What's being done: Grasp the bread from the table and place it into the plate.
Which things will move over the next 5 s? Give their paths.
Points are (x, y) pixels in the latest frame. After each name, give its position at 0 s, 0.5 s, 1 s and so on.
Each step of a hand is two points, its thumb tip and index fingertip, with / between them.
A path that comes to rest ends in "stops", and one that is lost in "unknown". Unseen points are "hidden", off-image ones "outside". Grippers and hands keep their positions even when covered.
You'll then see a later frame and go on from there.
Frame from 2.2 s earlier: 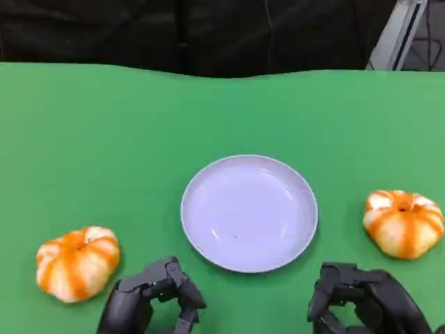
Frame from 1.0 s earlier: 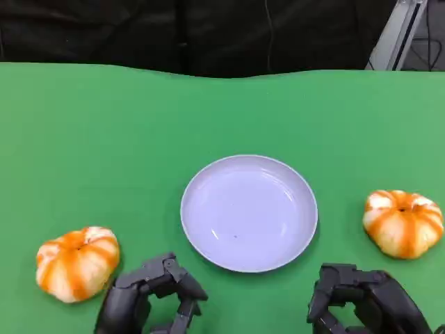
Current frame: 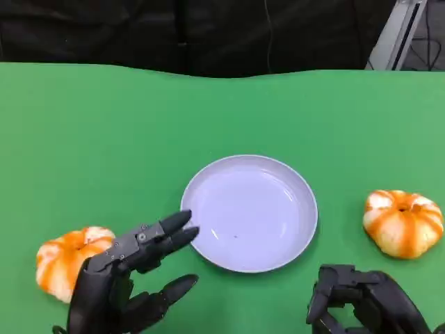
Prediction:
left robot hand: (197, 278)/(191, 212) (176, 274)/(166, 200) (155, 271)/(142, 187) (135, 272)/(120, 182) (121, 288)/(107, 206) (109, 301)/(96, 227) (100, 298)/(89, 234) (89, 288)/(87, 230) stops

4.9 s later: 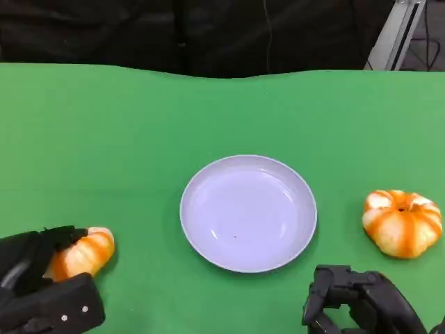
left robot hand: (88, 288)/(88, 232) (88, 288)/(88, 232) (88, 288)/(89, 233) (87, 287)/(91, 234) (87, 287)/(92, 235) (87, 287)/(92, 236) (86, 287)/(90, 238) (83, 286)/(85, 245) stops

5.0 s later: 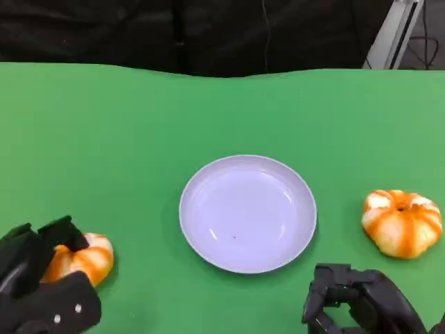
orange-striped bread bun: (74, 264) (86, 250) (103, 235) (141, 214) (187, 196) (226, 191) (247, 198) (253, 205) (254, 210) (252, 215) (252, 223)
left robot hand: (84, 288)/(88, 246) (95, 282)/(100, 234) (112, 271)/(116, 218) (149, 252)/(153, 197) (193, 233)/(199, 180) (228, 224)/(240, 175) (244, 225)/(262, 182) (250, 228)/(268, 189) (252, 230)/(270, 195) (252, 232)/(270, 200) (252, 231)/(272, 193)
right robot hand: (315, 315)/(304, 322) (314, 315)/(303, 321) (313, 315)/(302, 321) (309, 312)/(298, 319) (305, 308)/(293, 315) (303, 306)/(291, 313) (301, 306)/(289, 313) (300, 307)/(288, 314) stops

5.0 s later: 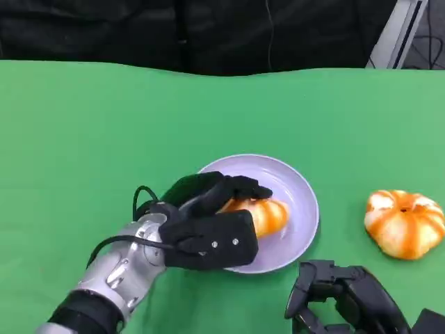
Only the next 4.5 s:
orange-striped bread bun: (252, 223) (257, 235) stops
left robot hand: (252, 231)/(272, 193) (265, 217)/(271, 164) (250, 189)/(257, 130) (230, 193)/(225, 138) (210, 215)/(188, 173) (200, 254)/(184, 210) (193, 297)/(188, 249) (181, 308)/(193, 279) (171, 300)/(196, 296) (180, 301)/(201, 303)
right robot hand: (299, 310)/(286, 317) (299, 310)/(286, 317) (299, 310)/(286, 317) (301, 308)/(288, 316) (303, 307)/(291, 314) (304, 307)/(293, 315) (305, 309)/(293, 317) (306, 310)/(294, 318) (308, 311)/(296, 319) (310, 312)/(298, 320)

